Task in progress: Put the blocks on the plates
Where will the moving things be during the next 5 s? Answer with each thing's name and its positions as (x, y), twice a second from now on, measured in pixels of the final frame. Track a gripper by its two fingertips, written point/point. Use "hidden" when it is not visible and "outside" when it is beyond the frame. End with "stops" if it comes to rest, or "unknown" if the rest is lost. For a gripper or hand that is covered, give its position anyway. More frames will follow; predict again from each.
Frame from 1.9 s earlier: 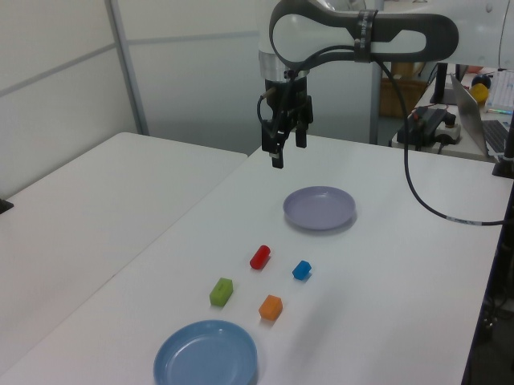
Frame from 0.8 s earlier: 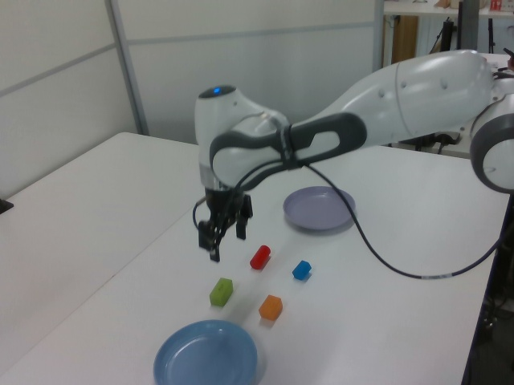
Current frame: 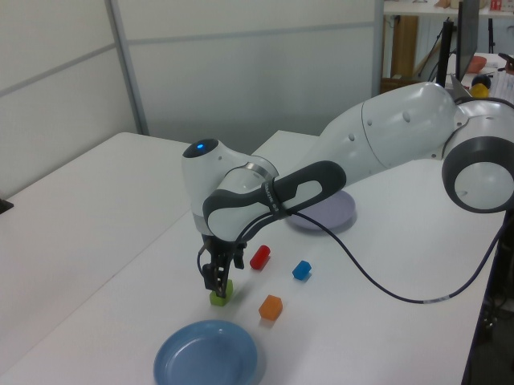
green rectangular block: (222, 292) (224, 293) (219, 280) (203, 318) (204, 345) (209, 352) (213, 354) stops
orange block: (271, 308) (271, 308) (271, 308) (271, 308) (271, 308) (271, 308) (271, 308) (271, 308) (271, 308) (261, 295) (247, 342)
gripper: (239, 269)/(222, 295) (235, 281)/(217, 307) (227, 276)/(213, 294) (205, 303)/(191, 325) (211, 339)/(199, 366) (214, 325)/(197, 362) (242, 272)/(226, 303) (272, 288)/(262, 319) (277, 299)/(269, 324) (268, 290)/(263, 307) (248, 339)/(243, 360)

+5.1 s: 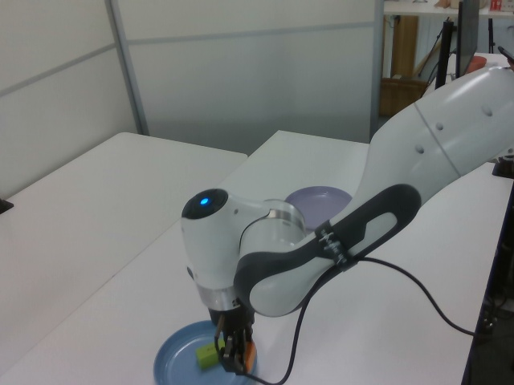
orange block: (244, 356) (223, 365) (224, 378) stops
red cylinder block: hidden hidden hidden (259, 257) (259, 257) (261, 256) (265, 238) (311, 189) (317, 197) (316, 206) (316, 206)
gripper: (248, 349)/(242, 372) (226, 355)/(217, 377) (228, 329)/(211, 366) (262, 246)/(250, 272) (279, 239)/(267, 262) (273, 246)/(258, 268) (271, 234)/(259, 249) (322, 187)/(312, 199) (327, 194)/(316, 206) (328, 197)/(314, 213) (320, 214)/(301, 232)

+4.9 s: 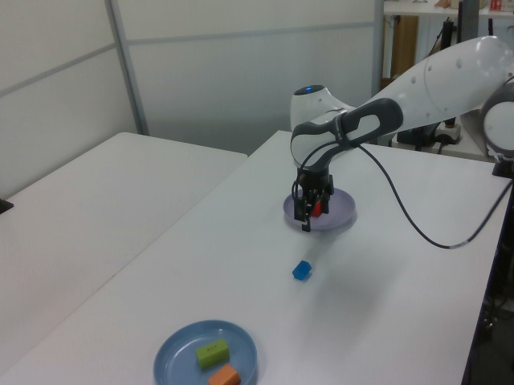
small blue block: (302, 270) (302, 270) (296, 274) (295, 247) (305, 219) (319, 204) (318, 210) (316, 215) stops
gripper: (325, 213)/(308, 230) (310, 250)/(290, 272) (301, 272)/(288, 286) (299, 272)/(290, 281) (308, 199)/(298, 205) (323, 205)/(315, 211) (326, 200)/(310, 213) (307, 205)/(285, 220) (276, 210)/(251, 232) (283, 174)/(257, 197) (288, 165)/(264, 188)

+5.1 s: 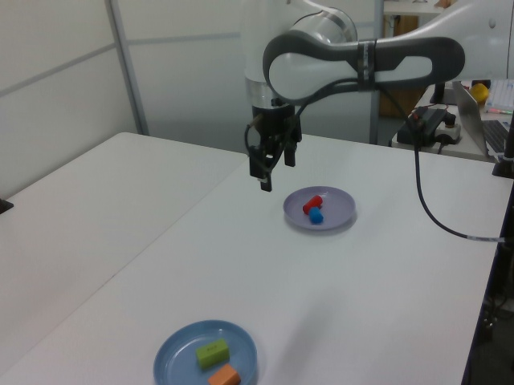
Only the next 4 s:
gripper: (289, 166)/(267, 189) (298, 160)/(276, 179) (303, 149)/(280, 170) (304, 144)/(281, 164) (304, 144)/(281, 165) stops

